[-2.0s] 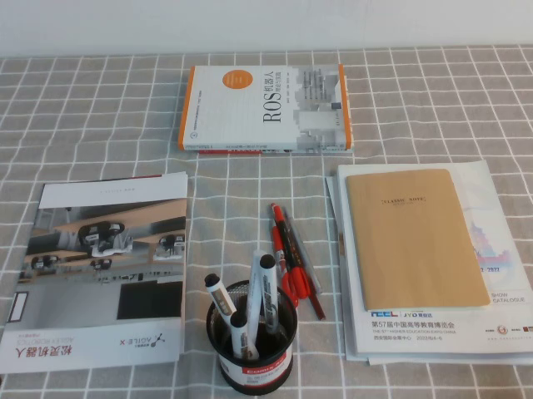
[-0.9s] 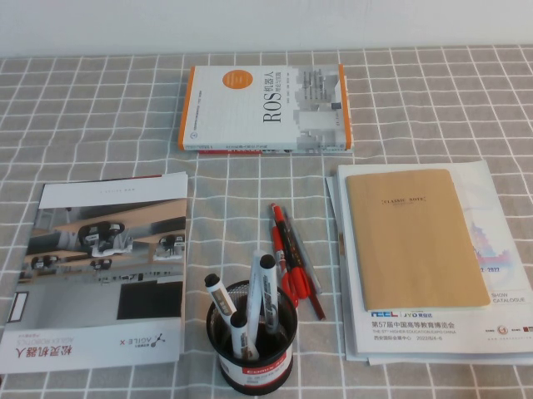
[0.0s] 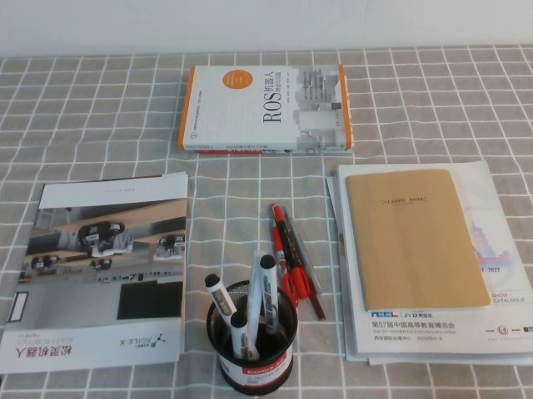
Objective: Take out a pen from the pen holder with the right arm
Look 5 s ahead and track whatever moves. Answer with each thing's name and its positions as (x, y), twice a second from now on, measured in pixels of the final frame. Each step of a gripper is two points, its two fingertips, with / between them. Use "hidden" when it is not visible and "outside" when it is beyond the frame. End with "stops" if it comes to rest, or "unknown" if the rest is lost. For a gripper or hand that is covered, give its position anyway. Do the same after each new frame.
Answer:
black robot gripper: outside outside outside (325, 317)/(336, 300) (260, 350)/(295, 298) (233, 342)/(273, 293) (237, 328)/(278, 287) (223, 331)/(263, 288) (209, 333)/(248, 289) (210, 326)/(244, 290) (217, 316)/(236, 297)

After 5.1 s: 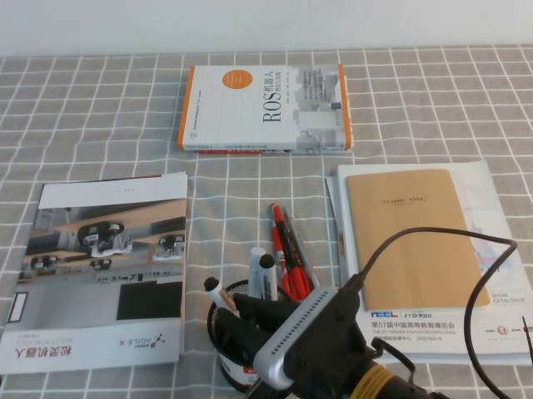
white marker with black cap: (242, 341) (281, 286) (320, 230) (345, 196) (339, 217) (310, 236) (276, 220) (259, 231) (263, 235) (270, 237) (267, 241)
red and white pen: (284, 266) (284, 266) (284, 266) (284, 266) (284, 266) (284, 266) (284, 266) (284, 266) (287, 267) (294, 267) (299, 266)
black pen with red cap: (290, 251) (290, 251) (290, 251) (290, 251) (290, 251) (290, 251) (290, 251) (290, 251) (292, 251) (297, 250) (301, 250)
gray pen: (301, 250) (301, 250) (301, 250) (301, 250) (301, 250) (301, 250) (301, 250) (301, 250) (303, 250) (307, 248) (311, 246)
dark red pencil: (298, 262) (298, 262) (298, 262) (298, 262) (298, 262) (298, 262) (298, 262) (298, 262) (301, 261) (305, 259) (309, 257)
black robot gripper: (218, 313)/(234, 298) (253, 242)/(272, 226) (287, 170)/(310, 155) (317, 126)/(339, 111) (313, 152)/(325, 139) (273, 185)/(271, 169) (243, 175)/(236, 155) (229, 188)/(222, 166) (231, 193)/(223, 171) (236, 197)/(227, 175) (241, 199)/(231, 176)

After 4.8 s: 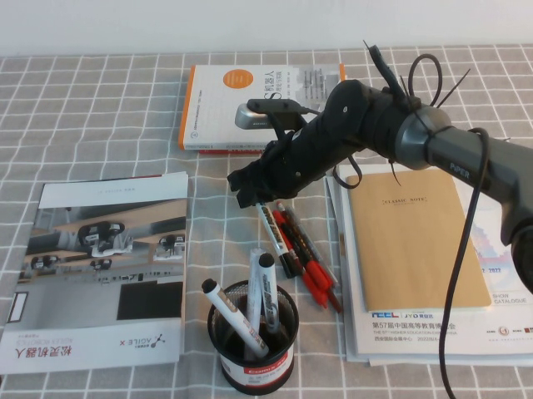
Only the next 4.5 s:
white marker with black cap: (276, 239) (254, 244) stops
black robot gripper: (239, 201)/(229, 179) (244, 195)/(234, 173) (323, 205)/(307, 178) (404, 271)/(388, 246) (458, 358)/(448, 342) outside outside outside outside outside

